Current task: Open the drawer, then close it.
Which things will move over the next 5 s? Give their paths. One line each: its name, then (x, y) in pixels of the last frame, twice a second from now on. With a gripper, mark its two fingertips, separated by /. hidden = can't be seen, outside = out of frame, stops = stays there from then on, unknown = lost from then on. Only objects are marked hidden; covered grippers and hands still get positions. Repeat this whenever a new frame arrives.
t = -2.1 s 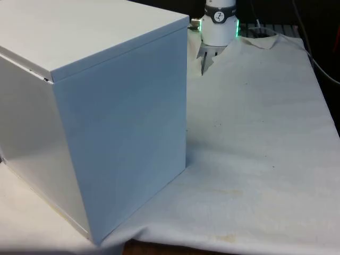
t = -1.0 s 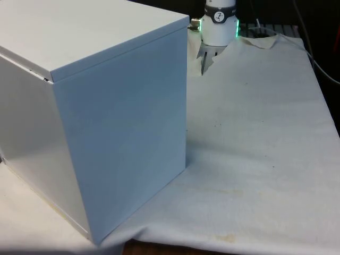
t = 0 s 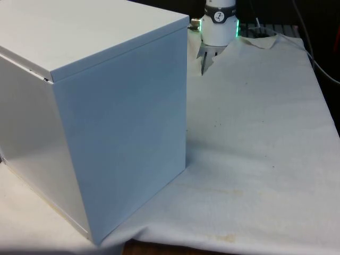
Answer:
robot gripper: outside outside outside outside (139, 9)/(166, 15) (134, 11)/(160, 17) (130, 12)/(157, 19) (129, 13)/(156, 20) stops

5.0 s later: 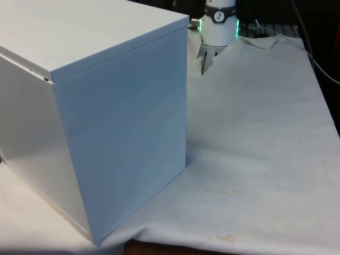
white metal drawer: hidden hidden hidden hidden hidden hidden hidden hidden hidden (104, 35) (116, 30)
robot gripper: (131, 14)/(157, 22) (133, 15)/(158, 22) (133, 16)/(157, 22) (134, 16)/(154, 22) (137, 17)/(151, 21) (140, 18)/(147, 21) (141, 18)/(145, 20) (141, 16)/(145, 17) (144, 13)/(149, 15) (153, 10)/(157, 11) (164, 7)/(168, 8)

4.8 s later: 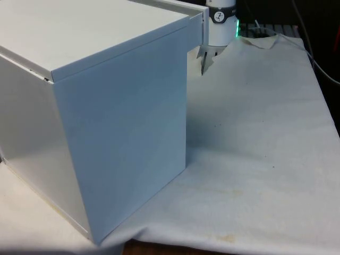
white metal drawer: (112, 31) (123, 29) (129, 27) (136, 25) (142, 24) (143, 24) (143, 25) (143, 26) (142, 28) (142, 30) (141, 37)
robot gripper: (160, 7)/(164, 8) (170, 6)/(174, 8) (176, 6)/(180, 8) (182, 4)/(186, 6) (186, 3)/(190, 5) (187, 3)/(191, 4) (187, 4)/(192, 6) (187, 7)/(191, 9) (187, 10)/(191, 12) (187, 11)/(198, 14) (188, 10)/(208, 16)

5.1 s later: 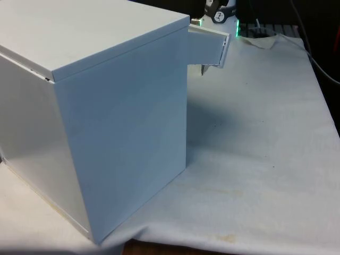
robot gripper: (189, 10)/(210, 16) (192, 18)/(215, 24) (191, 26)/(215, 33) (192, 28)/(213, 34) (196, 33)/(206, 37) (199, 36)/(202, 37) (198, 37)/(201, 38) (195, 37)/(199, 39) (193, 37)/(196, 39) (189, 37)/(193, 39) (186, 37)/(189, 39)

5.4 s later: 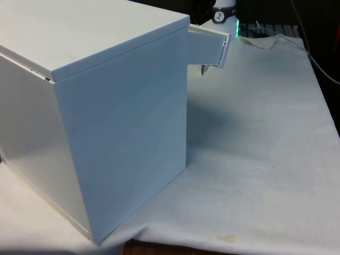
white metal drawer: (141, 38) (141, 38) (141, 38) (140, 38) (138, 35) (132, 31) (125, 30) (117, 33) (110, 35) (104, 37) hidden
robot gripper: (183, 37)/(186, 39) (180, 36)/(184, 37) (177, 34)/(180, 36) (173, 31)/(177, 33) (170, 24)/(174, 26) (166, 15)/(170, 16) (162, 11)/(166, 12) (157, 13)/(160, 14) (150, 15)/(154, 16) (144, 17)/(148, 18) (140, 18)/(144, 20)

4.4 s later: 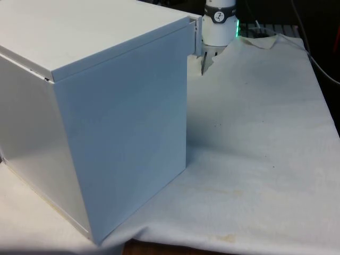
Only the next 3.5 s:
robot gripper: (145, 16)/(149, 18) (141, 18)/(144, 19) (136, 19)/(140, 20) (135, 19)/(139, 20) (139, 16)/(142, 18) (142, 10)/(146, 12) outside outside

